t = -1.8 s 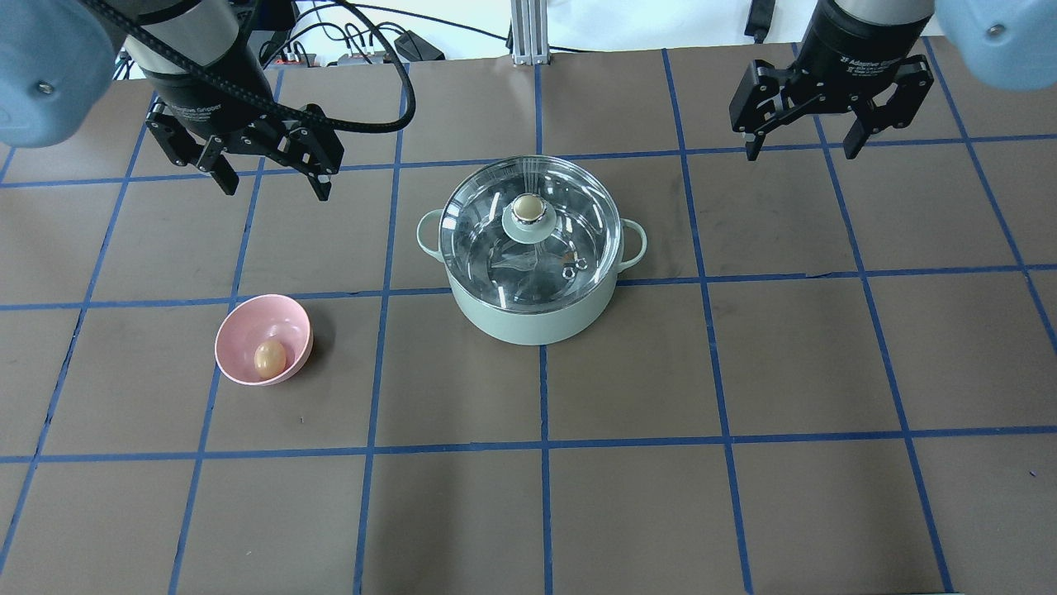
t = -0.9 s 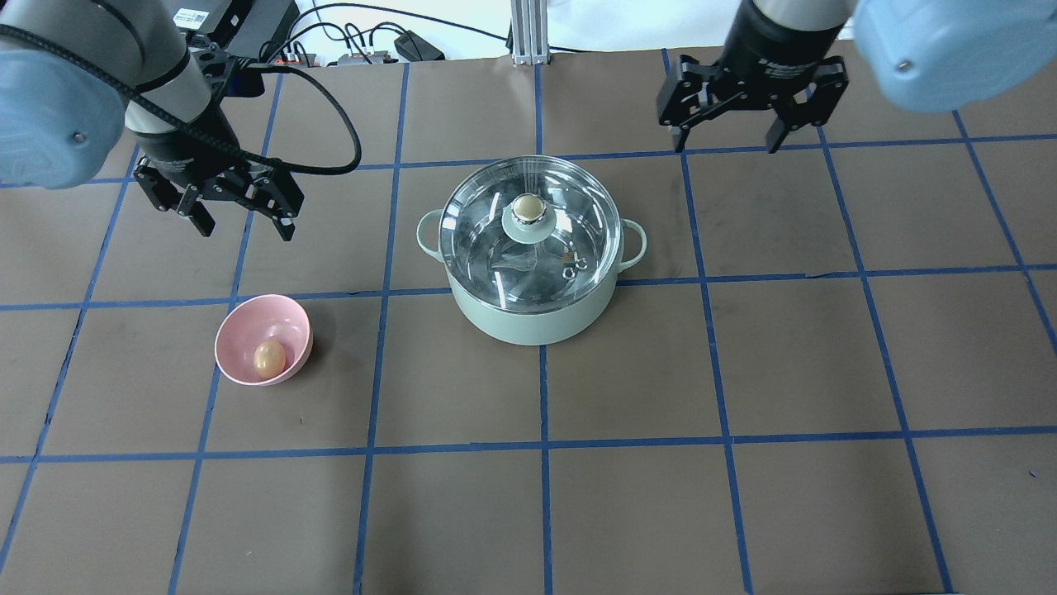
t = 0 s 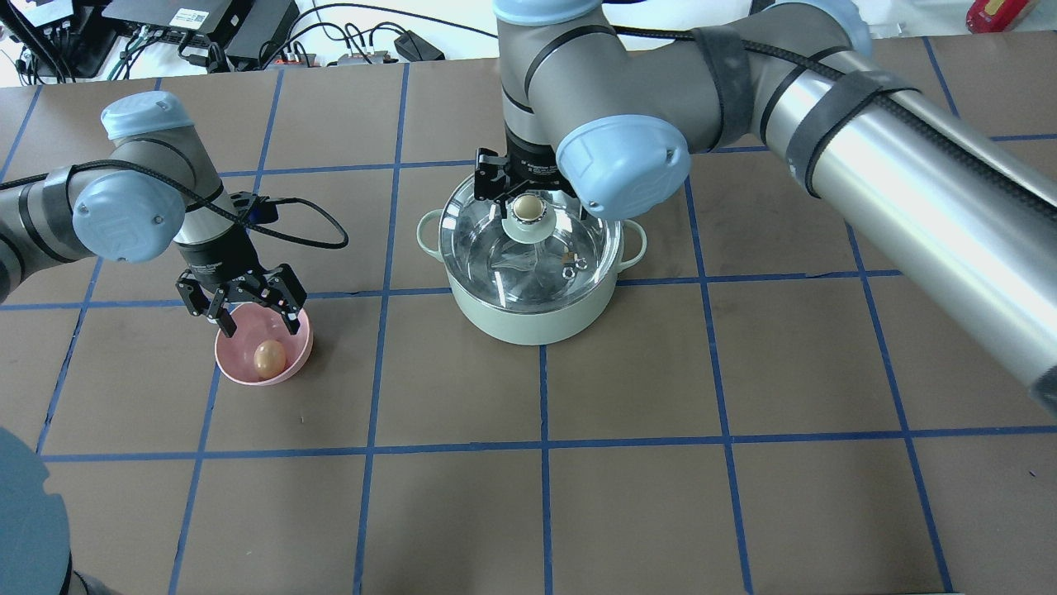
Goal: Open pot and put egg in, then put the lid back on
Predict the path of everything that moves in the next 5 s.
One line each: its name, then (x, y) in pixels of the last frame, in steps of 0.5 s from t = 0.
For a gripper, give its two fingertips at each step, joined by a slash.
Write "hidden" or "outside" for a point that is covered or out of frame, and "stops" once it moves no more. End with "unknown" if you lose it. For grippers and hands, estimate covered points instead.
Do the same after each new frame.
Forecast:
brown egg: (269, 357) (269, 357) (269, 357) (269, 357) (271, 358) (268, 354) (251, 321) (322, 269) (435, 256) (527, 260) (537, 267)
glass pot lid with knob: (530, 233) (530, 233) (530, 233) (530, 233) (529, 232) (538, 217) (612, 173) (766, 138) (828, 131) (847, 131) (847, 131)
robot's left gripper: (235, 331)/(294, 328) (243, 348)/(299, 345) (241, 349)/(297, 345) (246, 353)/(298, 349) (257, 358)/(294, 355) (260, 356)/(288, 354) (235, 319)/(265, 316) (297, 263)/(330, 257) (443, 254)/(476, 242) (516, 264)/(545, 252) (524, 269)/(552, 258)
robot's right gripper: (514, 208)/(587, 210) (494, 224)/(562, 226) (492, 224)/(557, 225) (494, 220)/(556, 219) (503, 221)/(549, 221) (515, 210)/(551, 210) (593, 152)/(634, 151) (760, 114)/(804, 108) (830, 114)/(875, 106) stops

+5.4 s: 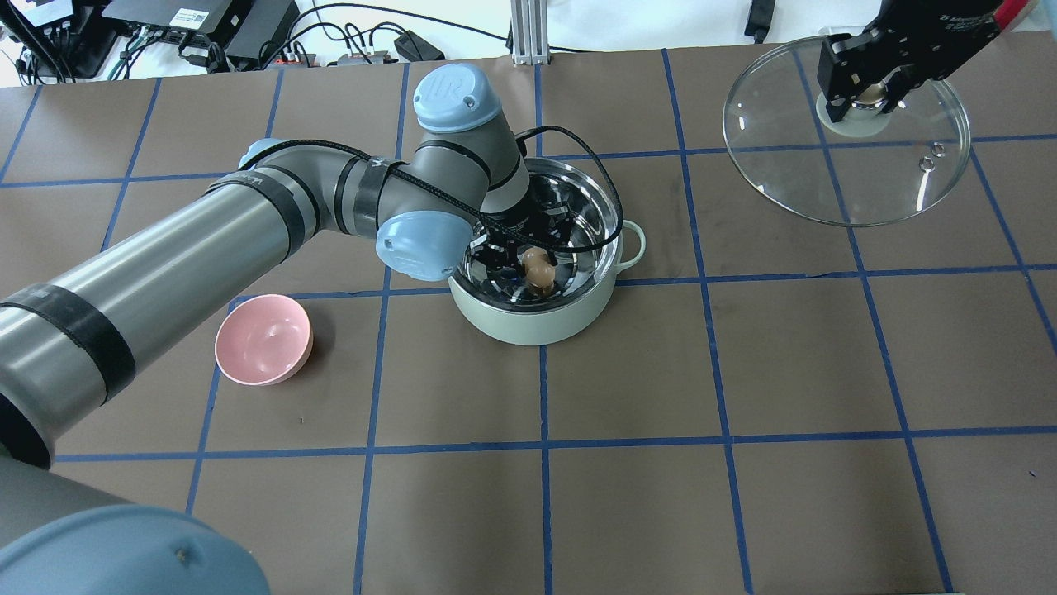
brown egg: (538, 268) (547, 264) (548, 261) (540, 267) (532, 273) (524, 279) (514, 289) stops
glass pot lid with knob: (846, 131) (844, 131) (844, 131) (754, 147) (664, 163) (575, 178) (539, 207) (529, 222) (527, 227) stops
robot's left gripper: (524, 270)/(552, 260) (506, 262)/(564, 239) (483, 263)/(550, 237) (412, 283)/(493, 261) (316, 264)/(403, 254) (222, 226)/(307, 229) (220, 213)/(305, 220) stops
robot's right gripper: (834, 114)/(878, 106) (832, 114)/(877, 106) (831, 115)/(876, 107) (828, 115)/(873, 107) (719, 129)/(763, 124) (569, 156)/(609, 158) (523, 184)/(561, 186) (511, 207)/(547, 208) (509, 214)/(545, 214) stops

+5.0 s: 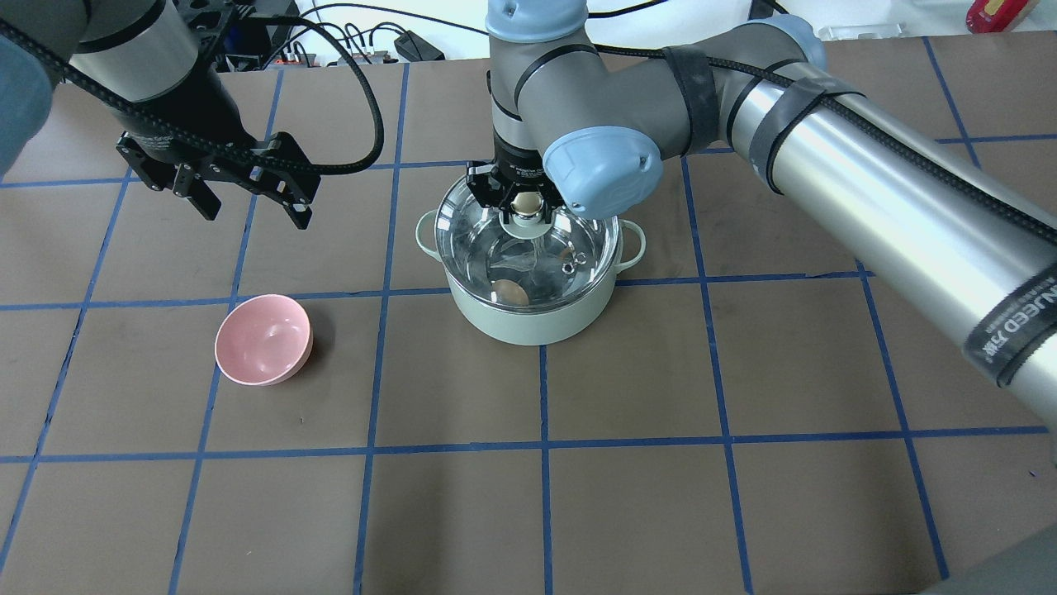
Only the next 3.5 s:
robot's right gripper: (509, 219)/(545, 218) (509, 218)/(545, 218) (512, 225)/(547, 224) (504, 223)/(555, 222) (522, 205)/(597, 206) (686, 144)/(770, 147) (751, 141)/(841, 145) (751, 145)/(841, 149)

